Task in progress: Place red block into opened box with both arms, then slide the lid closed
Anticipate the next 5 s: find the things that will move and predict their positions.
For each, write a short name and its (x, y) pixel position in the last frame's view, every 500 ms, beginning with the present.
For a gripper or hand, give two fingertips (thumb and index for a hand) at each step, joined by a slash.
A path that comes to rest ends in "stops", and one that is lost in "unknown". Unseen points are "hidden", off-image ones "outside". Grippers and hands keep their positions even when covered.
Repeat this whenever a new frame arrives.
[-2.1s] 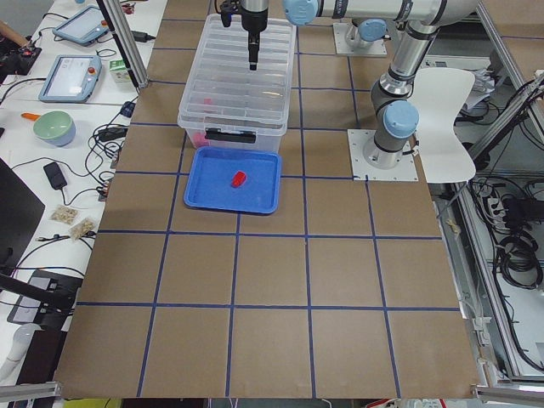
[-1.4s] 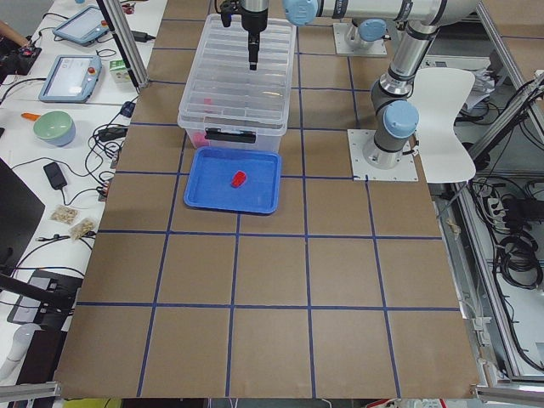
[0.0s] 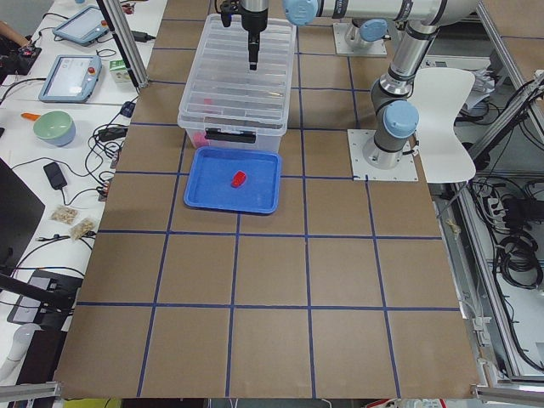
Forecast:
clear ribbed plastic lid: (241, 72) (241, 69) (241, 65) (242, 61) (243, 56) (244, 52) (244, 47) (245, 43) (246, 41) stops
robot's left gripper: (254, 70)/(254, 53) (254, 70)/(254, 53) (254, 70)/(254, 53) (254, 70)/(254, 53) (254, 70)/(254, 53) (254, 70)/(254, 53) (254, 70)/(254, 53) (254, 70)/(254, 53) (254, 70)/(254, 53) (254, 70)/(254, 54) (251, 81)/(250, 63)
robot's right gripper: (256, 24)/(258, 14) (255, 26)/(257, 15) (254, 23)/(256, 12) (253, 18)/(255, 6) (252, 13)/(255, 2) (251, 8)/outside (250, 4)/outside (251, 0)/outside outside stops

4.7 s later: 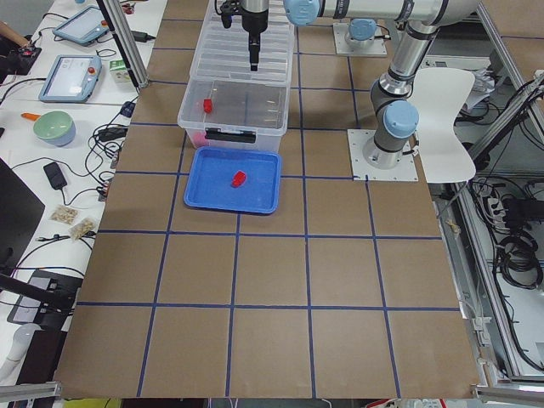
red block: (239, 178) (239, 178) (239, 178) (239, 178) (239, 178) (239, 178) (239, 178) (236, 176) (230, 172) (225, 168) (230, 137)
robot's left gripper: (254, 72)/(254, 55) (249, 92)/(246, 74) (247, 118)/(241, 99) (239, 153)/(231, 133) (234, 180)/(223, 161) (233, 188)/(220, 171) (242, 188)/(228, 173) (246, 186)/(234, 174) (240, 182)/(235, 176) (230, 175)/(225, 169) (227, 132)/(222, 124)

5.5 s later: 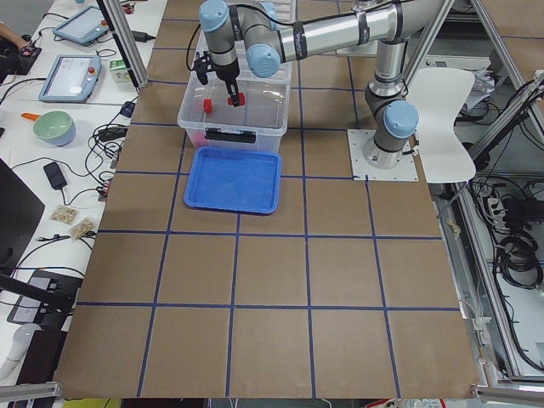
red block: (236, 99) (244, 111) (250, 118) hidden hidden hidden hidden hidden hidden hidden hidden
human hand: (30, 45)/(28, 51) (38, 27)/(42, 24) (44, 15)/(51, 6) (45, 14)/(53, 6) (45, 14)/(54, 6) outside outside outside outside outside outside
robot's left gripper: (243, 106)/(241, 99) (252, 116)/(252, 109) (250, 127)/(250, 121) (251, 135)/(251, 129) (249, 136)/(250, 123) (245, 122)/(246, 105) (247, 89)/(247, 72) (255, 76)/(256, 60) (252, 75)/(253, 58) stops

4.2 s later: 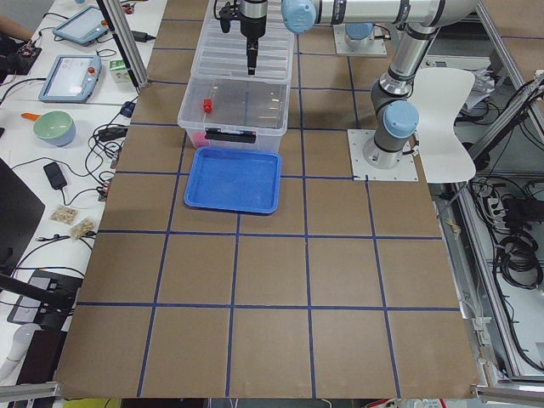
clear ribbed plastic lid: (246, 38) (245, 42) (245, 47) (244, 51) (242, 56) (242, 60) (242, 64) stops
robot's right gripper: outside outside outside (253, 6)/outside (252, 9)/outside (251, 10)/outside (251, 13)/(251, 1) (251, 16)/(251, 4) (250, 17)/(251, 5) (249, 15)/(249, 3) (248, 11)/outside

